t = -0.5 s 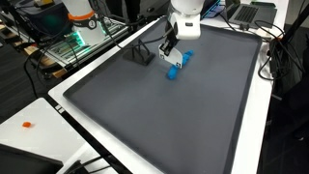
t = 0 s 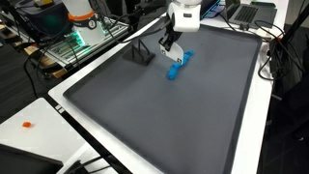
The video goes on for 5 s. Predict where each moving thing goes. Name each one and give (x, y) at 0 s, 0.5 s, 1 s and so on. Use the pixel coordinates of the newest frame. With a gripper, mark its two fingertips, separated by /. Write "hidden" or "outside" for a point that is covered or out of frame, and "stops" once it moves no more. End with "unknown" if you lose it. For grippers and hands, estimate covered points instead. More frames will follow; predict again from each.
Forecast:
white dough scraper: (172, 52) (168, 43) (163, 36) (156, 42) (150, 47) (148, 50) (147, 51) stops
gripper: (167, 51)/(167, 50) (166, 38)/(167, 37) (161, 30)/(162, 30) (157, 35)/(158, 35) (152, 42)/(153, 42) (149, 47)/(150, 47) (149, 49)/(149, 49) (149, 48)/(150, 48) (150, 48)/(150, 49) (148, 49)/(151, 49) (141, 48)/(153, 50)

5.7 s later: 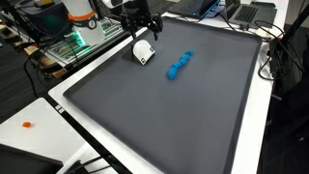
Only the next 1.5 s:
gripper: (135, 39)/(155, 40) (137, 24)/(161, 20) (147, 17)/(168, 9) (158, 16)/(174, 6)

